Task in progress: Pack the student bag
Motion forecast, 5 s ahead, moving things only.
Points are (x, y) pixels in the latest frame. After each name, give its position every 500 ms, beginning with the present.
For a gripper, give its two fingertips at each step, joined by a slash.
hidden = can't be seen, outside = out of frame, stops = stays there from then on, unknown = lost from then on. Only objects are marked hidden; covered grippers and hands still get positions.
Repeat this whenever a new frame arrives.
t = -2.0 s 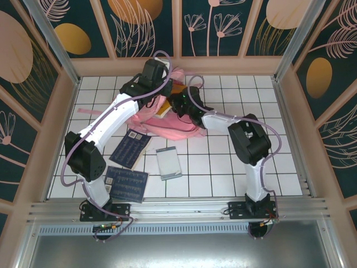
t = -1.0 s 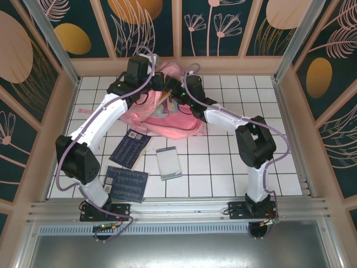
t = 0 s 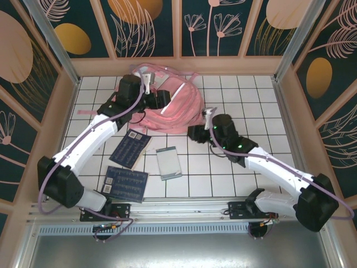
robot's left gripper: (156, 95)/(169, 95) (135, 107)/(149, 104) (135, 107)/(149, 103) (156, 131)/(168, 127) (155, 145)/(167, 142) (150, 150)/(163, 146) (150, 167)/(162, 161) (154, 167)/(165, 160) stops
robot's right gripper: (188, 128)/(195, 127) (156, 165)/(156, 165) (167, 172)/(167, 172) (186, 156)/(192, 155) (184, 156)/(192, 157) (183, 156)/(192, 158) (179, 150)/(189, 150) (178, 154)/(187, 155) (178, 156)/(186, 158) stops

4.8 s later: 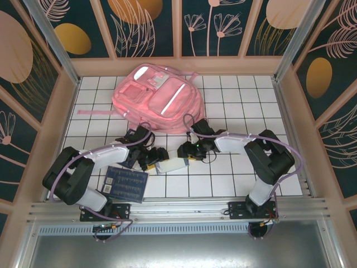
small white and grey notepad: (171, 162) (170, 162) (169, 161) (176, 158) (185, 153) (194, 149) (198, 150) (203, 141) (208, 129) hidden hidden
robot's left gripper: (155, 166)/(167, 160) (155, 166)/(167, 160) (155, 166)/(167, 160) (155, 166)/(167, 160) (160, 116)/(175, 115) (168, 91)/(180, 89) (174, 99)/(182, 97) (177, 99)/(178, 99) (163, 75)/(164, 75) (163, 71)/(163, 71) (160, 68)/(160, 67)
robot's right gripper: (179, 157)/(188, 158) (175, 157)/(182, 160) (175, 157)/(180, 159) (171, 158)/(173, 159) (185, 149)/(187, 150) (193, 149)/(196, 149) (198, 152)/(200, 153) (199, 152)/(201, 153) (210, 131)/(211, 132) (200, 110)/(201, 112) (172, 89)/(173, 91)

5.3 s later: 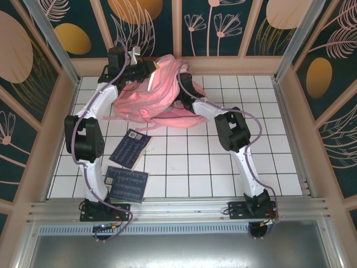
pink backpack: (160, 95) (160, 96) (164, 105) (168, 110) (161, 101) (158, 96) stops
navy blue book: (125, 184) (125, 184) (125, 184) (125, 184) (125, 184) (125, 184) (125, 184) (125, 184) (125, 184) (125, 184) (139, 177)
robot's left gripper: (158, 67)/(158, 67) (156, 67)/(157, 66) (151, 67)/(157, 62) (136, 100)/(145, 95) (126, 129)/(137, 121) (137, 125)/(146, 117) (145, 118)/(154, 109) (140, 107)/(150, 97) (119, 125)/(130, 114) (122, 173)/(135, 161) (136, 177)/(148, 166)
robot's right gripper: (154, 85)/(160, 93) (165, 90)/(173, 101) (195, 102)/(207, 111) (192, 110)/(207, 114) (173, 88)/(185, 90) (181, 103)/(194, 106) (201, 99)/(216, 95) (212, 92)/(228, 90) (201, 100)/(218, 99) (196, 104)/(213, 102) (195, 106)/(212, 105)

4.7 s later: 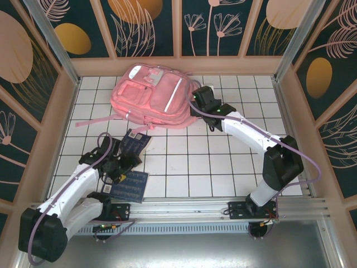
navy blue book: (125, 184) (148, 173) (166, 165) (166, 165) (166, 163) (168, 157) (179, 153) (188, 150) stops
navy blue book: (131, 149) (136, 142) (142, 142) (141, 142) (140, 141) (140, 142) (144, 146) stops
robot's left gripper: (126, 176)/(139, 164) (152, 167)/(164, 157) (173, 139)/(186, 133) (145, 148)/(161, 143) (143, 152)/(159, 147) (150, 154)/(165, 149) (166, 160)/(180, 157) (172, 157)/(187, 156) (173, 151)/(185, 150) (176, 150)/(182, 150) (174, 147)/(181, 146)
robot's right gripper: (196, 106)/(213, 104) (194, 109)/(211, 108) (197, 118)/(217, 117) (179, 167)/(189, 164) (175, 176)/(186, 174) (178, 155)/(189, 156) (190, 144)/(202, 148) (195, 149)/(206, 155) (194, 151)/(205, 156) (195, 151)/(205, 157) (193, 149)/(203, 154)

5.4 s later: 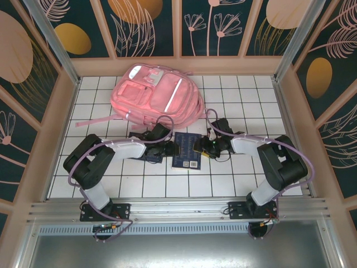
navy blue book: (187, 151) (188, 150) (189, 150) (191, 149) (190, 132) (187, 132) (185, 135) (179, 118) (175, 108) (175, 107) (198, 102)
robot's left gripper: (172, 152)/(177, 152) (174, 149)/(175, 149) (177, 150)/(178, 150) (178, 152)/(179, 152) (164, 133)/(176, 131) (172, 125)/(176, 128) (174, 133)/(174, 133) (166, 112)/(166, 113) (164, 109)/(163, 109) (164, 109)/(164, 109) (164, 104)/(168, 103)
robot's right gripper: (195, 150)/(202, 153) (194, 149)/(200, 153) (192, 148)/(196, 151) (191, 149)/(194, 151) (192, 132)/(193, 132) (187, 136)/(188, 135) (187, 138)/(187, 137) (193, 141)/(196, 134) (196, 125)/(198, 118) (189, 120)/(192, 116) (195, 114)/(196, 113)

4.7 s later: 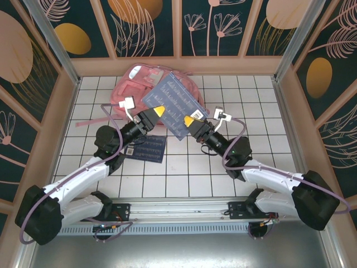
pink backpack: (156, 96) (156, 96) (156, 96) (156, 96) (156, 96) (157, 99) (158, 100) (159, 101) stops
navy blue book: (175, 106) (214, 99) (219, 111) (221, 117) (218, 118) (206, 111) (199, 108) hidden hidden hidden hidden
robot's left gripper: (164, 108)/(164, 108) (164, 91)/(175, 88) (162, 100)/(173, 96) (176, 96)/(182, 95) (176, 92)/(177, 92) (163, 75)/(163, 75) (166, 77)/(166, 77) (167, 76)/(167, 76) (165, 73)/(165, 73) (161, 71)/(161, 71) (160, 71)/(160, 70)
robot's right gripper: (187, 117)/(187, 116) (218, 110)/(219, 110) (226, 120)/(227, 121) (224, 123)/(226, 124) (224, 124)/(225, 124) (218, 114)/(219, 115) (202, 107)/(203, 108) (179, 96)/(180, 97) (159, 91)/(162, 95) (161, 87)/(168, 97) (171, 92)/(179, 99)

